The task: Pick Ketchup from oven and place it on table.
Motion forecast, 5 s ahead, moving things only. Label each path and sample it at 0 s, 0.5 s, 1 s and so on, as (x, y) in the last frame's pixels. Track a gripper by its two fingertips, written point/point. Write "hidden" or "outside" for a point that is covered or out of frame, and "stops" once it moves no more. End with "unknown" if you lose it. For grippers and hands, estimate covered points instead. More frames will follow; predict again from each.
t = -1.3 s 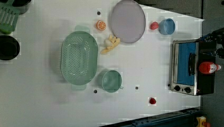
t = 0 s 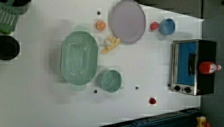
red ketchup bottle: (209, 68) (209, 68) (209, 66) (211, 66) (222, 64) (203, 63) (178, 61) (157, 63) (149, 64) (150, 62) (151, 62)
black robot gripper: outside (215, 58)/(215, 75) (212, 57)/(213, 74) (213, 58)/(212, 70) outside outside (171, 55)/(180, 66) (152, 58)/(159, 68) (144, 59)/(151, 69) (153, 48)/(161, 61) (187, 42)/(194, 58)

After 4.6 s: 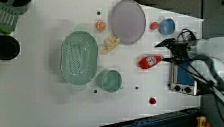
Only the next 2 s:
black robot gripper: (154, 47)/(162, 60) (191, 41)/(198, 57) (210, 39)/(216, 57) (205, 41)/(213, 58) (206, 41)/(214, 59)

